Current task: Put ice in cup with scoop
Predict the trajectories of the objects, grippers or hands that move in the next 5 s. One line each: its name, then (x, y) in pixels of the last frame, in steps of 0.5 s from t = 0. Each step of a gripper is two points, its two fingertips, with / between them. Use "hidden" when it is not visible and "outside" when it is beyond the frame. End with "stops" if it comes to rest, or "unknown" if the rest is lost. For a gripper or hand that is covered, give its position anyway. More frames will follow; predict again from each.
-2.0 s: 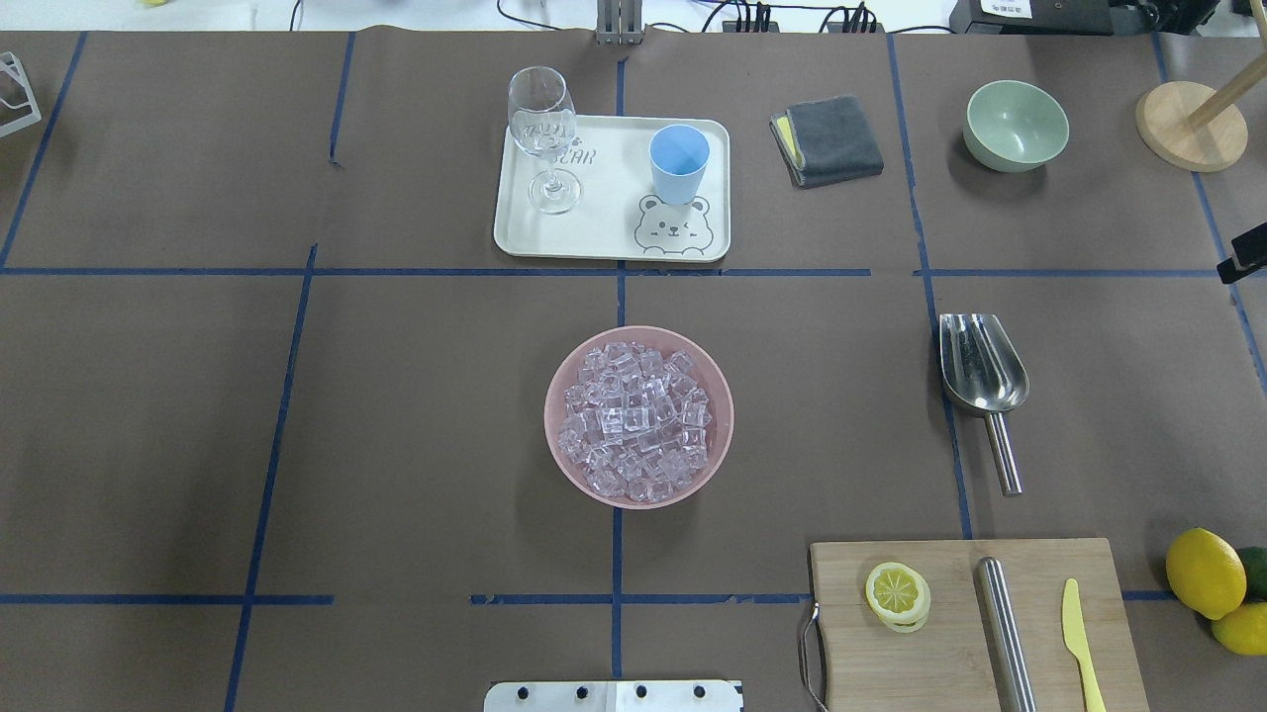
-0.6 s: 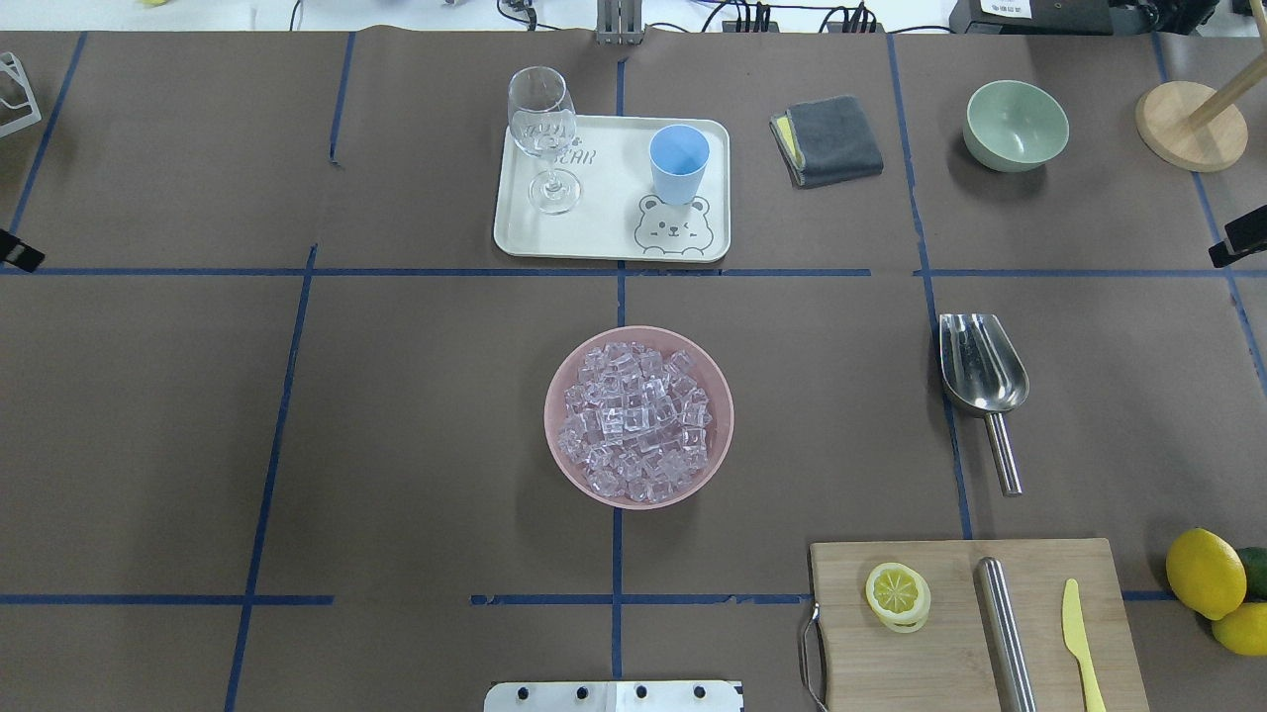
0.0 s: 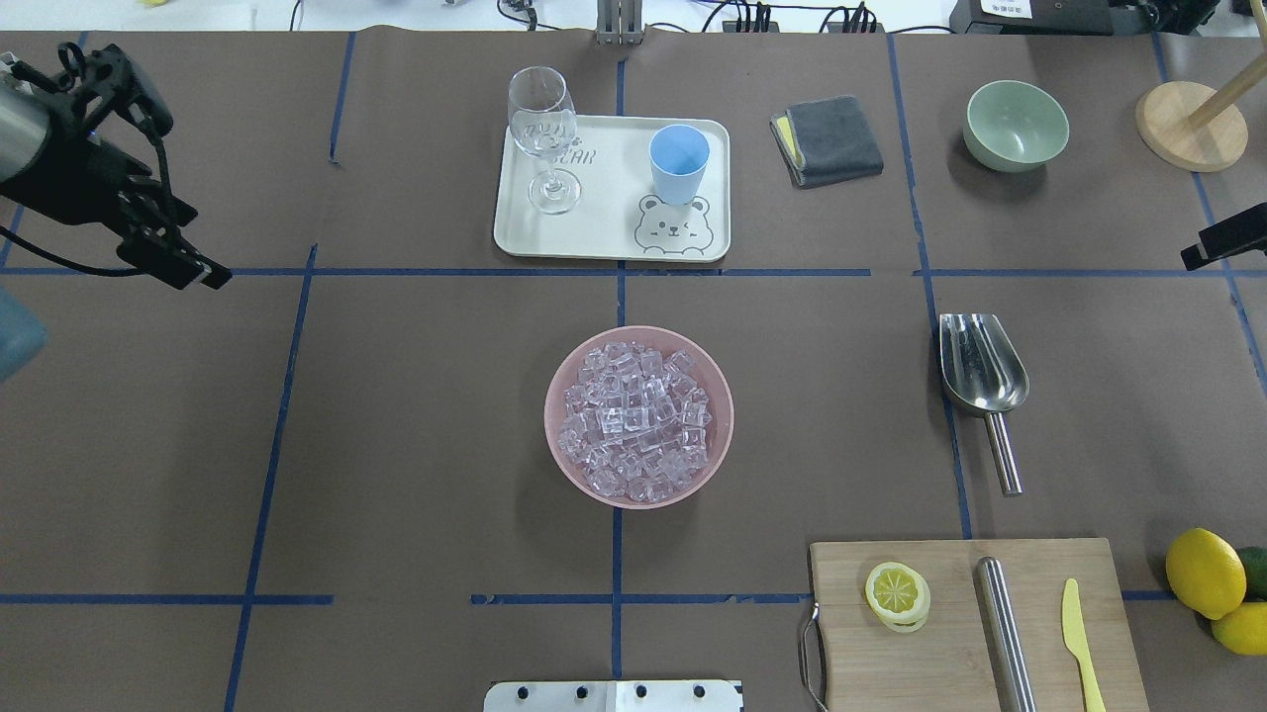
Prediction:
robot's left gripper: (201, 229)/(230, 285) (330, 271)/(341, 342) (420, 330)/(427, 401) (473, 366)/(478, 438) (481, 367)/(486, 439) (487, 364)/(493, 437) stops
robot's right gripper: (1188, 262)/(1260, 249) (1133, 281)/(1198, 261) (1119, 286)/(1180, 262) (1091, 339)/(1153, 317) (1005, 396)/(1077, 387) (961, 420)/(1043, 426) (963, 451)/(1046, 459) (970, 469)/(1046, 476) (944, 469)/(1018, 475) (950, 467)/(1021, 473) (970, 467)/(1024, 471)

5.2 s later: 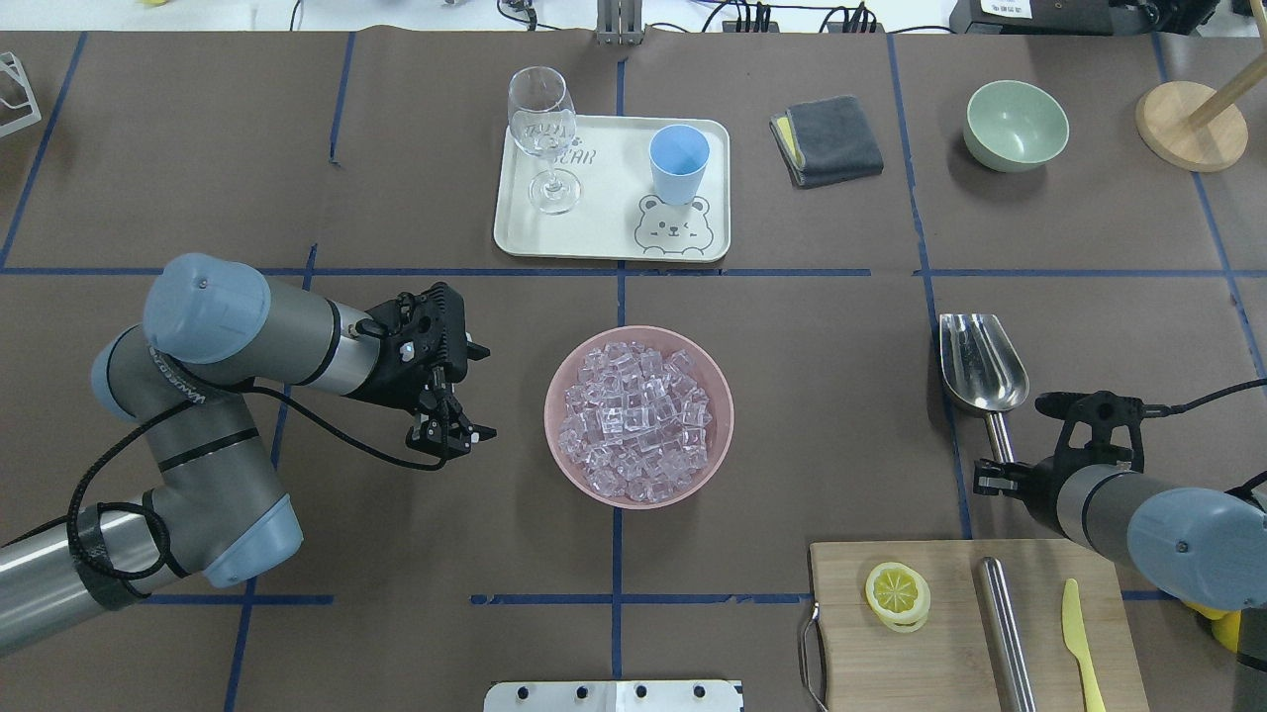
metal scoop: (986, 386) (997, 384) (1001, 361) (970, 348) (898, 357) (825, 366) (810, 380) (795, 394) (781, 408) hidden hidden
robot's left gripper: (489, 360)/(494, 433) (486, 361)/(491, 434) (488, 360)/(493, 434) (492, 358)/(496, 433) (493, 358)/(497, 432) (496, 364)/(500, 438) (506, 377)/(509, 451) (516, 390)/(518, 464) (524, 400)/(526, 474) (526, 408)/(527, 482) (531, 416)/(532, 490)
robot's right gripper: (977, 468)/(1023, 471) (988, 467)/(1006, 469) (991, 442)/(1009, 444) (972, 434)/(992, 431) (947, 437)/(965, 428) (906, 444)/(921, 428) (885, 457)/(901, 439) (908, 446)/(921, 425) (890, 426)/(896, 402) (851, 410)/(855, 385) (832, 409)/(834, 384)

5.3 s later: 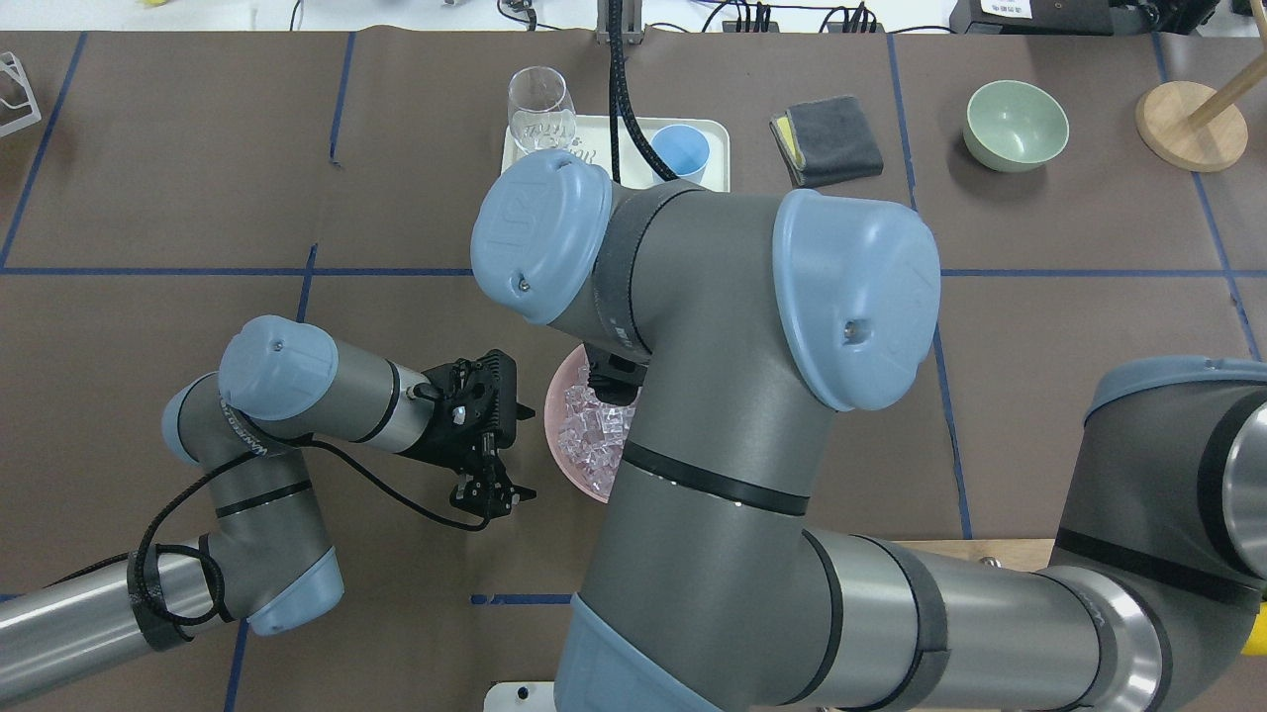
pink bowl of ice cubes: (637, 417) (637, 417) (637, 417) (639, 418) (642, 420) (645, 421) (653, 428) (660, 436) stops
robot's right gripper: (827, 408)/(828, 383) (816, 408)/(818, 384) (806, 412)/(807, 388) (784, 410)/(785, 388) (774, 415)/(775, 393) (794, 425)/(795, 404) (791, 430)/(792, 410) (798, 443)/(800, 423) (796, 445)/(799, 426) (780, 444)/(783, 425) (780, 436)/(783, 417)

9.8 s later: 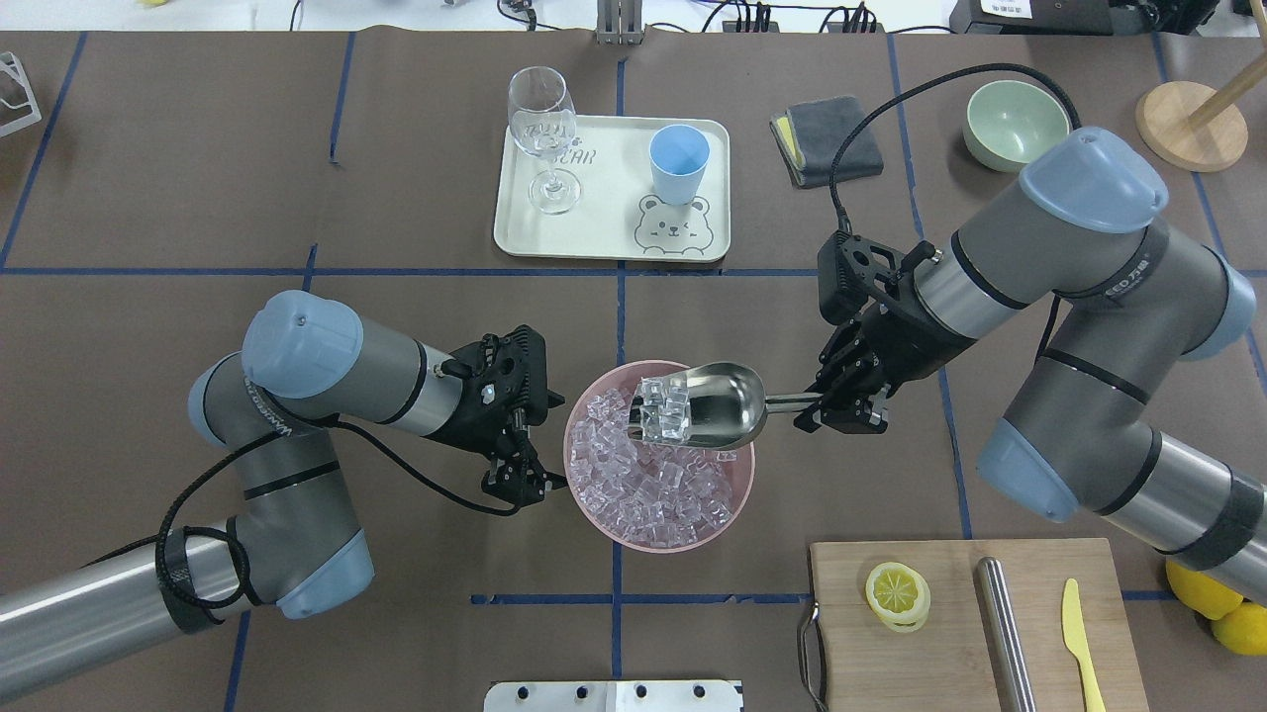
metal scoop: (721, 405) (710, 366) (709, 315) (725, 237) (729, 215) (731, 198) (733, 187) (733, 185) (734, 183) (733, 176) (729, 168)
robot's left gripper: (564, 407)/(568, 481) (561, 398)/(565, 472) (556, 390)/(560, 465) (547, 378)/(550, 451) (534, 354)/(539, 427) (511, 321)/(519, 392) (502, 310)/(512, 380) stops
robot's right gripper: (799, 427)/(799, 411) (785, 403)/(788, 387) (777, 361)/(783, 347) (777, 299)/(787, 288) (775, 275)/(787, 265) (760, 250)/(775, 242) (748, 250)/(763, 245) (744, 245)/(761, 240) (754, 243)/(772, 239) (754, 229)/(772, 225) (746, 221)/(765, 217)

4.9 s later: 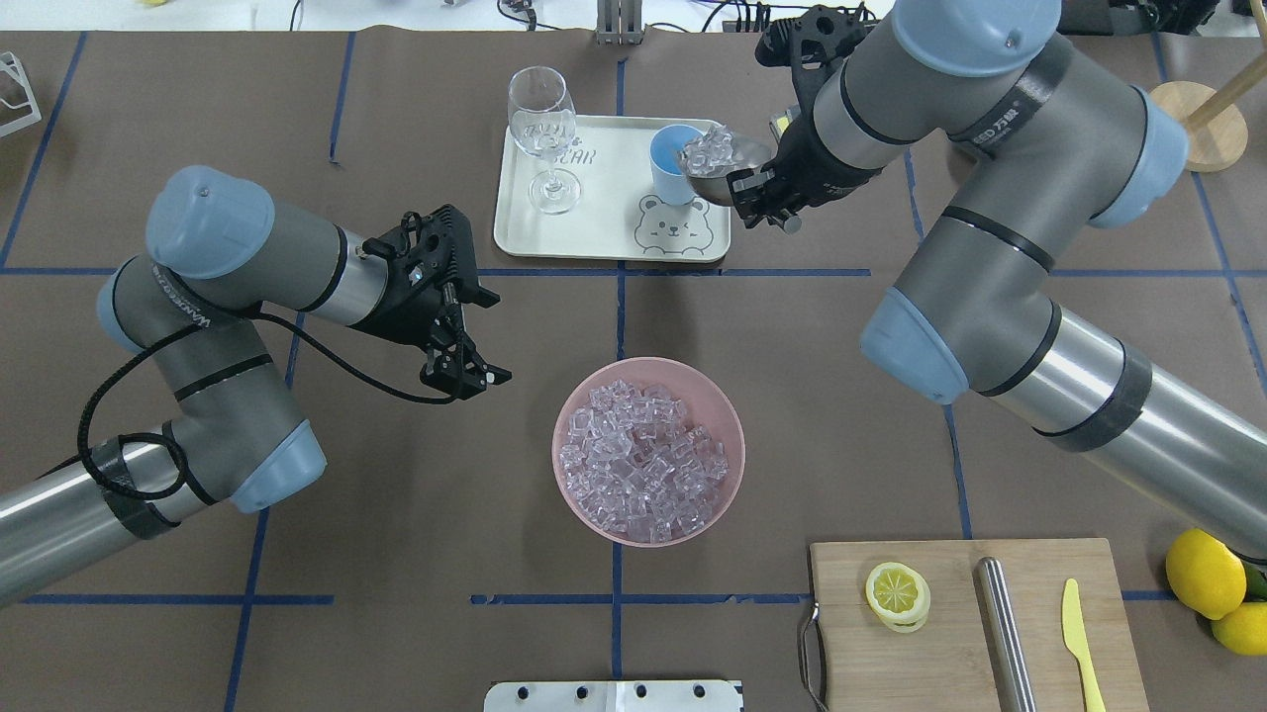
metal scoop: (731, 168) (723, 168) (743, 165) (779, 161) (838, 165) (923, 210) (976, 277) (1000, 345) (1010, 375) (1011, 382) (1013, 387)
robot's left gripper: (499, 307)/(509, 377) (499, 308)/(509, 378) (500, 309)/(510, 379) (500, 309)/(510, 379) (495, 309)/(505, 379) (492, 309)/(502, 379) (491, 306)/(501, 376) (483, 303)/(494, 373) (421, 257)/(440, 324) (244, 173)/(282, 235) (61, 160)/(116, 217)
robot's right gripper: (747, 221)/(765, 218) (745, 214)/(763, 211) (740, 204)/(758, 202) (764, 201)/(782, 199) (856, 211)/(875, 209) (937, 265)/(955, 266) (981, 347)/(999, 350) (993, 413)/(1011, 415) (1002, 437)/(1020, 439) (1002, 442)/(1020, 444) (995, 445)/(1023, 448)

